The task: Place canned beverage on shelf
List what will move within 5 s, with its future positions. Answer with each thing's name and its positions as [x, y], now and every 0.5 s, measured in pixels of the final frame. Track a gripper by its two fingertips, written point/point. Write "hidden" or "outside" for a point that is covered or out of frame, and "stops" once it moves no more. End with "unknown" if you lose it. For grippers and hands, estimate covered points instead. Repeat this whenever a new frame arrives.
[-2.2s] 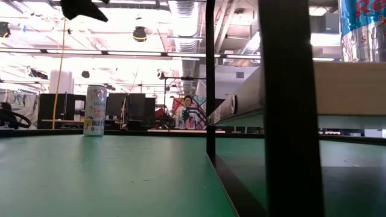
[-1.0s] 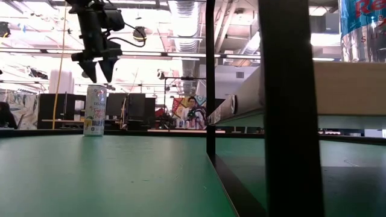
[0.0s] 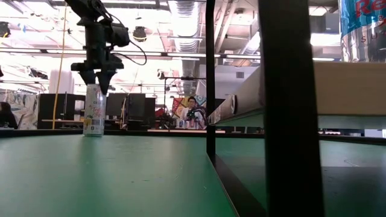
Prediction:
white Celsius can with pineapple print: [95, 110] [157, 48] [194, 11] hidden hidden [289, 12] [266, 18] [243, 24] hidden hidden hidden
robot's left gripper: [95, 92]/[104, 92] [138, 36]/[145, 27] outside outside outside outside outside outside outside outside outside

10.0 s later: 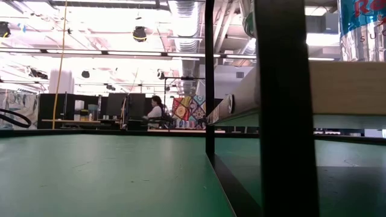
white Celsius can with pineapple print: [255, 10] [255, 10] [255, 10] [255, 10] [254, 11] [253, 12] [244, 6] hidden hidden [341, 9] [344, 18]

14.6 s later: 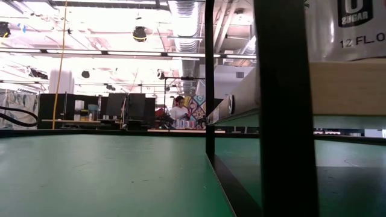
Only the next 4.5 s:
robot's left gripper: outside outside outside [46, 40]/[17, 18] [60, 55]/[26, 39] [68, 51]/[21, 24] [80, 23]/outside [70, 26]/outside [70, 40]/[50, 14] [68, 55]/[48, 35]

